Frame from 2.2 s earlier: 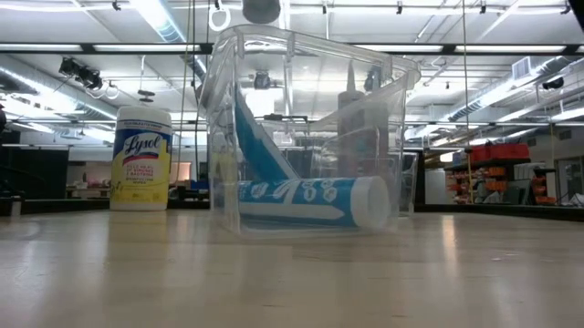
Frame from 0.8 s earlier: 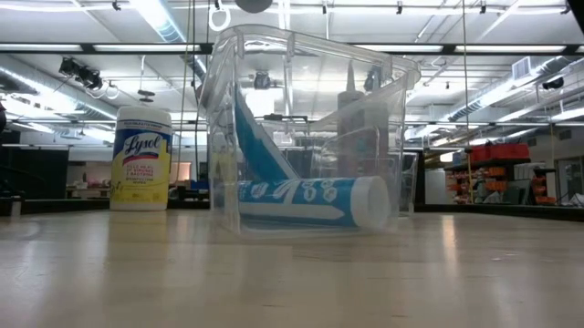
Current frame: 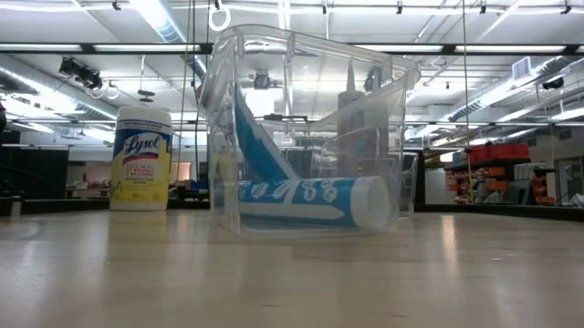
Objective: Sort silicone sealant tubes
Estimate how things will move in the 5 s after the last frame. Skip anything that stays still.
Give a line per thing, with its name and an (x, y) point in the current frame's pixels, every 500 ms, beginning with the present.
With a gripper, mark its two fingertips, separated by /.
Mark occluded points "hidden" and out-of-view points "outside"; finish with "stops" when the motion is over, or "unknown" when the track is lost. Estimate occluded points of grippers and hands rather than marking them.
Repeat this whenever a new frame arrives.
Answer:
blue and white sealant tube: hidden hidden (299, 1) (289, 6) (289, 26) (292, 49) (296, 73) (312, 104) (312, 125) stops
robot's left gripper: outside outside outside outside outside (295, 2)/outside (305, 20)/outside (317, 43)/(317, 23) (324, 76)/(325, 63) (320, 73)/(326, 42) outside

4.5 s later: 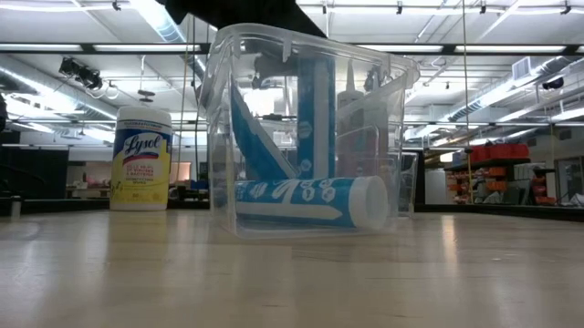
robot's left gripper: (320, 73)/(326, 42) outside outside (249, 42)/(219, 14) (260, 87)/(227, 71) (222, 29)/(216, 3) (199, 67)/(196, 51) (208, 64)/(209, 50) (214, 69)/(214, 54) (217, 87)/(215, 78) (221, 93)/(217, 83)

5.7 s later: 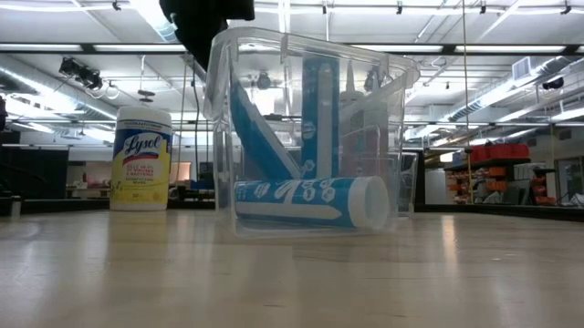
blue and white sealant tube: (320, 128) (321, 128) (320, 128) (323, 129) (325, 129) (338, 131) (341, 131) (340, 131) (337, 131) (331, 130) (327, 129)
blue and white sealant tube: (264, 144) (262, 138) (263, 135) (271, 132) (280, 129) (296, 128) (293, 128) (273, 112) (251, 87) (238, 81) (233, 114)
large clear plastic bin: (308, 135) (308, 135) (308, 135) (309, 135) (310, 136) (316, 140) (318, 141) (317, 141) (313, 141) (297, 139) (282, 139)
robot's left gripper: (229, 91)/(225, 84) (241, 70)/(232, 62) (245, 77)/(232, 70) (265, 75)/(249, 69) (277, 71)/(260, 70) (291, 63)/(277, 65) (283, 67)/(266, 65) (278, 42)/(264, 40) (248, 15)/(229, 3) (235, 3)/outside (240, 37)/(211, 17)

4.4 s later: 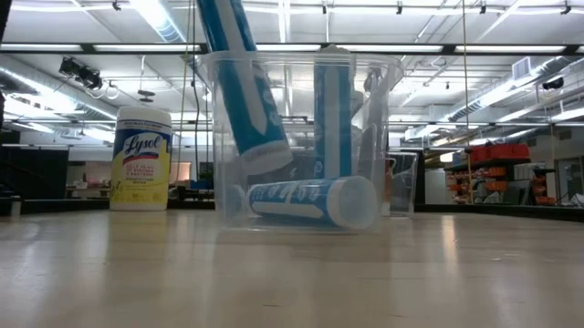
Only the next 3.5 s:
blue and white sealant tube: (239, 73) (233, 114) (233, 114) (234, 115) (239, 115) stops
large clear plastic bin: (300, 139) (282, 139) stops
robot's left gripper: outside (239, 35)/(210, 15) (245, 41)/(214, 21) (249, 16)/outside outside outside outside outside

